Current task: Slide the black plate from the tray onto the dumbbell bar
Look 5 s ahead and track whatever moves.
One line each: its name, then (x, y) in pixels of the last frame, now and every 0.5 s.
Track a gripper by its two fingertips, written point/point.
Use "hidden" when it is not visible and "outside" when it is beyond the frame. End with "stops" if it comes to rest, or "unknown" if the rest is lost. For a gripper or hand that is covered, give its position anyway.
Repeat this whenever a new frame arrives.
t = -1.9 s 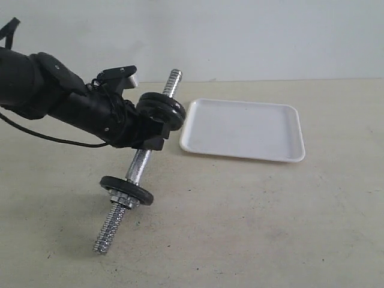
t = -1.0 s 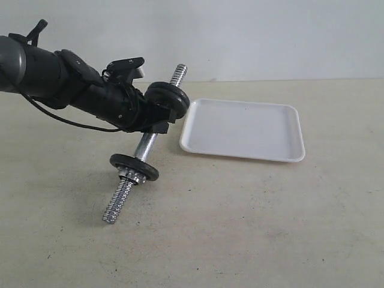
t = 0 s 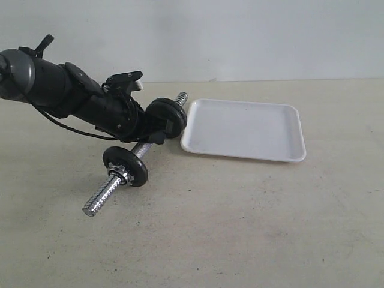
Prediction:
robot's left gripper: (156, 136)/(166, 137) (157, 136)/(167, 136) (155, 119)/(168, 119) (155, 109)/(168, 109) (140, 58)/(154, 57) (148, 32)/(150, 32) outside outside stops

